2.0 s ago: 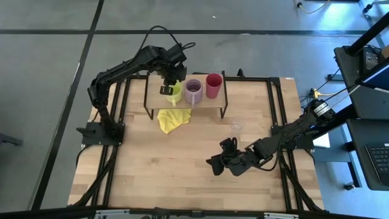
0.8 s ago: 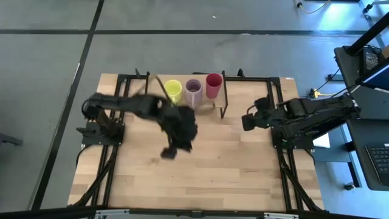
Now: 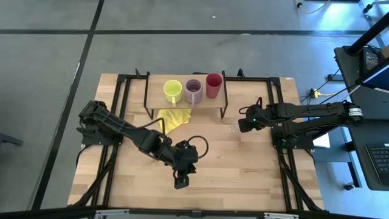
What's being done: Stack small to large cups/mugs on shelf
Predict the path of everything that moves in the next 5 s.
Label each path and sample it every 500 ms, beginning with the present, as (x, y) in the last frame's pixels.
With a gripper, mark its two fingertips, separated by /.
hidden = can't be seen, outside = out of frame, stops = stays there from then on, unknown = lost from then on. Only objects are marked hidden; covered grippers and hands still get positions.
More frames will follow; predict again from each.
small clear plastic cup: (236, 128) (236, 128) (236, 128) (235, 128) (235, 128) (230, 131) (225, 134) (215, 139) (205, 144) (200, 147) (203, 141)
robot's left gripper: (195, 170)/(195, 172) (192, 170)/(192, 173) (192, 168)/(192, 170) (192, 167)/(192, 169) (193, 161)/(193, 164) (192, 159)/(192, 161) (194, 147)/(194, 150) (195, 151)/(194, 154) (191, 156)/(189, 159) (192, 150)/(191, 153) (189, 139)/(188, 141)
robot's right gripper: (244, 127)/(250, 126) (239, 124)/(245, 123) (241, 121)/(246, 120) (239, 122)/(244, 121) (242, 124)/(246, 123) (240, 123)/(241, 123) (227, 130)/(228, 130) (210, 141)/(210, 141) (198, 148)/(198, 148) (196, 147)/(196, 147) (204, 139)/(204, 138)

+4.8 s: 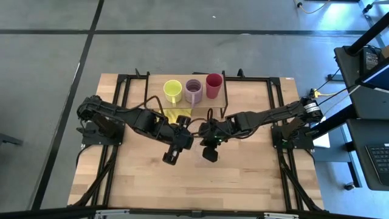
small clear plastic cup: (202, 146) (205, 133) (208, 130) (207, 136) (197, 145) (193, 147) stops
robot's left gripper: (190, 142)/(189, 145) (186, 139)/(186, 141) (189, 136)/(188, 139) (185, 131)/(185, 134) (163, 124)/(164, 127) (157, 123)/(157, 126) (156, 123)/(157, 125) (158, 126)/(158, 129) (169, 148)/(169, 150) (181, 150)/(179, 156) (186, 149)/(183, 155)
robot's right gripper: (200, 146)/(200, 145) (207, 129)/(207, 129) (210, 121)/(211, 121) (211, 129)/(212, 128) (197, 141)/(197, 141) (195, 145)/(196, 144) (198, 140)/(198, 139) (193, 141)/(195, 137) (195, 118)/(199, 113) (215, 93)/(220, 89) (223, 96)/(228, 92)

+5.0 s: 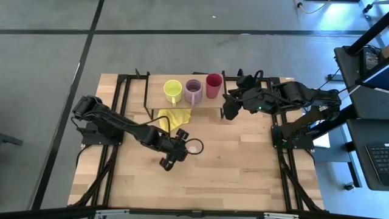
small clear plastic cup: (193, 147) (193, 147) (191, 147) (190, 147) hidden hidden hidden hidden hidden hidden (164, 152)
robot's left gripper: (186, 149)/(183, 155) (189, 147)/(185, 153) (188, 150)/(184, 156) (187, 149)/(185, 151) (179, 144)/(179, 144) (169, 150)/(169, 150) (162, 158)/(162, 159) (164, 154)/(163, 156) (162, 140)/(162, 142) (161, 145)/(162, 147) (160, 145)/(161, 146)
robot's right gripper: (223, 96)/(228, 92) (225, 97)/(230, 93) (226, 97)/(231, 93) (228, 97)/(234, 94) (232, 97)/(237, 93) (228, 100)/(232, 97) (227, 106)/(231, 103) stops

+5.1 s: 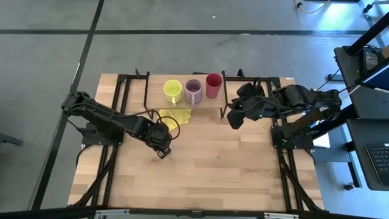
small clear plastic cup: (164, 152) (165, 153) (167, 156) (168, 156) (166, 157) (162, 158) (152, 150) (145, 113) (148, 97) (152, 95) (156, 94)
robot's left gripper: (160, 144)/(161, 145) (157, 146)/(161, 149) (158, 150)/(162, 153) (163, 147)/(165, 149) (165, 145)/(165, 145) (163, 146)/(163, 146) (152, 138)/(152, 138) (146, 92)/(146, 92) (149, 77)/(149, 77) (153, 79)/(153, 79) (155, 81)/(155, 81)

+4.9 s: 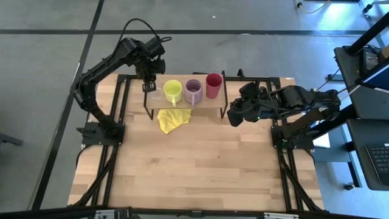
robot's left gripper: (155, 81)/(155, 81) (155, 82)/(155, 82) (155, 81)/(155, 82) (155, 81)/(155, 81) (163, 72)/(163, 72) (118, 70)/(117, 70) (132, 95)/(131, 96) (140, 111)/(140, 112) (151, 129)/(151, 129) stops
robot's right gripper: (231, 104)/(235, 101) (231, 104)/(235, 101) (231, 104)/(235, 101) (231, 104)/(235, 101) (231, 92)/(235, 88) (258, 101)/(256, 97) (253, 132)/(249, 127) (255, 129)/(252, 124) (254, 139)/(251, 134) (247, 144)/(244, 139) (247, 144)/(244, 139)

